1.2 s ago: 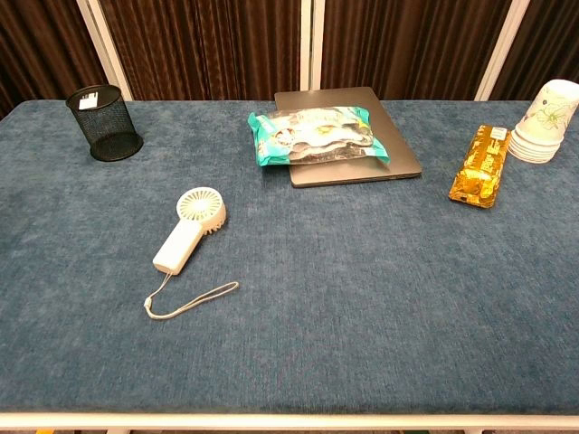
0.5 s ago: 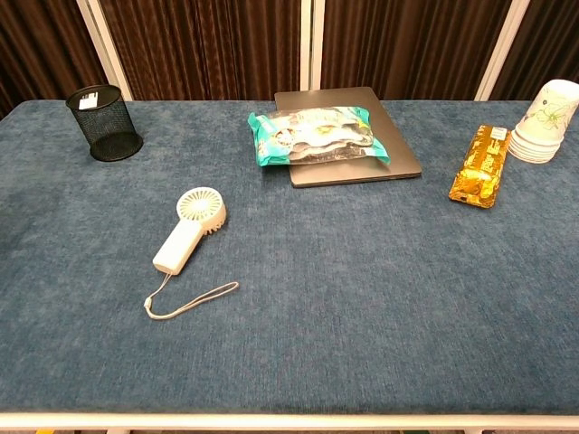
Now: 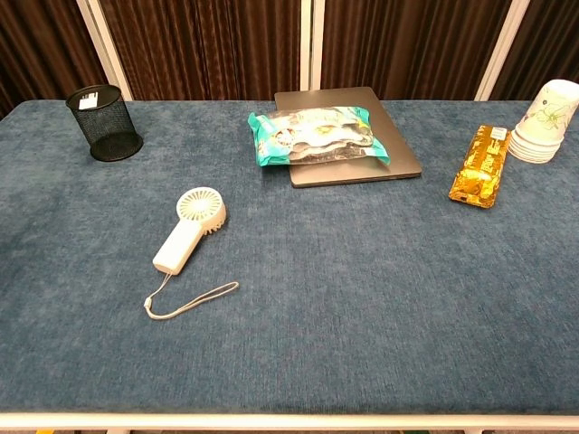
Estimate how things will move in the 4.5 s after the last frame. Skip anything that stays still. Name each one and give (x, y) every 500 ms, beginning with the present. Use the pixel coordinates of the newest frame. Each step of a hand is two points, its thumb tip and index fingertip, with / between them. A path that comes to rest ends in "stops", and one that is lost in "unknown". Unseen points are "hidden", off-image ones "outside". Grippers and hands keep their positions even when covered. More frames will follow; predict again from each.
five-fingered robot hand: outside (0, 212)/(75, 176) (62, 245)/(141, 220) (105, 243)/(172, 221) (121, 245)/(182, 225) (126, 242)/(185, 224) (129, 244)/(186, 225) (127, 242)/(184, 222) (96, 191)/(160, 165) outside

